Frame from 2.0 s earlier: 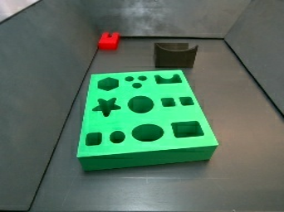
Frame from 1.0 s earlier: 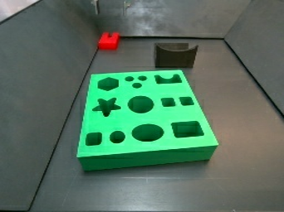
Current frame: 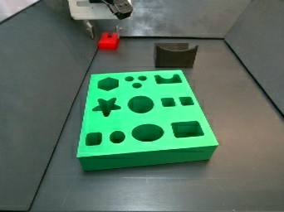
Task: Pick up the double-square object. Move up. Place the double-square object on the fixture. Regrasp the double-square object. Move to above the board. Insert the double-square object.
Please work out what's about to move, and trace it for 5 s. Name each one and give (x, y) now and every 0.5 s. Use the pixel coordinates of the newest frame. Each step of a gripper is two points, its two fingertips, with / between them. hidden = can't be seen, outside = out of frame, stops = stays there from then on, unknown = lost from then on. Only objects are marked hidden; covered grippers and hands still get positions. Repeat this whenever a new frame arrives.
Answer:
red double-square block: (109, 41) (110, 41) (117, 42) (120, 42) (120, 42) (120, 41) (119, 32) (119, 18) (118, 3) hidden hidden
gripper: (117, 37)/(96, 38) (120, 39)/(98, 40) (131, 45)/(110, 47) (125, 46)/(116, 47) (125, 46)/(116, 47) (125, 46)/(116, 47) (126, 36)/(116, 37) (126, 21)/(115, 22) (124, 4)/(113, 5) outside outside

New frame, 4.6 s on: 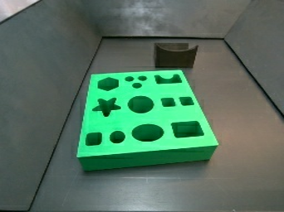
red double-square block: hidden hidden hidden (161, 1) (173, 3) (179, 10) (177, 27) (176, 41) (176, 49) stops
gripper: outside outside outside (168, 4)/(154, 4) (184, 6)/(170, 7) (188, 7)/(174, 7) (185, 30)/(172, 29) (183, 50)/(171, 50) (183, 50)/(171, 50) (194, 41)/(167, 40) (199, 17)/(169, 17)

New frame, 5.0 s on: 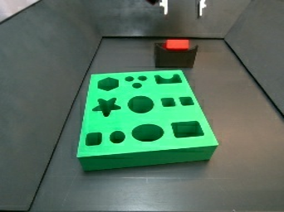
gripper: (199, 17)/(169, 17) (204, 2)/outside (203, 2)/outside (202, 2)/outside outside outside outside outside (191, 20)/(162, 19) (188, 38)/(161, 38) (187, 47)/(162, 48)

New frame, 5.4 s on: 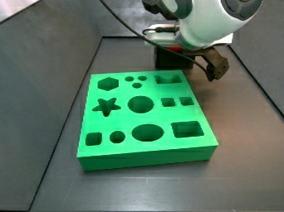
red double-square block: (176, 50) (175, 37) (179, 19) (181, 2) hidden hidden hidden hidden hidden (150, 2) (160, 8)
gripper: (181, 49)/(166, 49) (181, 40)/(169, 40) (185, 21)/(172, 21) outside outside outside outside outside outside outside outside

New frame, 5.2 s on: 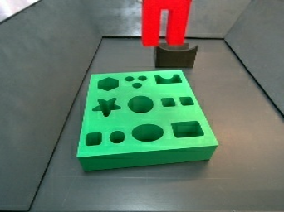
red double-square block: (166, 12) (173, 19) (180, 27) (184, 40) (188, 53) (189, 63) (187, 70) (185, 77) (186, 77) (182, 80) (171, 90)
green board with shaped holes: (144, 120) (144, 120) (144, 120) (144, 120) (144, 120) (144, 120) (144, 120) (144, 120) (144, 120) (141, 119) (134, 119)
gripper: (180, 3)/(155, 4) (183, 21)/(160, 23) (190, 25)/(168, 27) (196, 31)/(175, 33) (201, 48)/(180, 51) (195, 67)/(176, 70) (193, 78)/(174, 81) (194, 77)/(175, 80) (196, 77)/(177, 79) (191, 77)/(172, 80) (178, 89)/(160, 91)

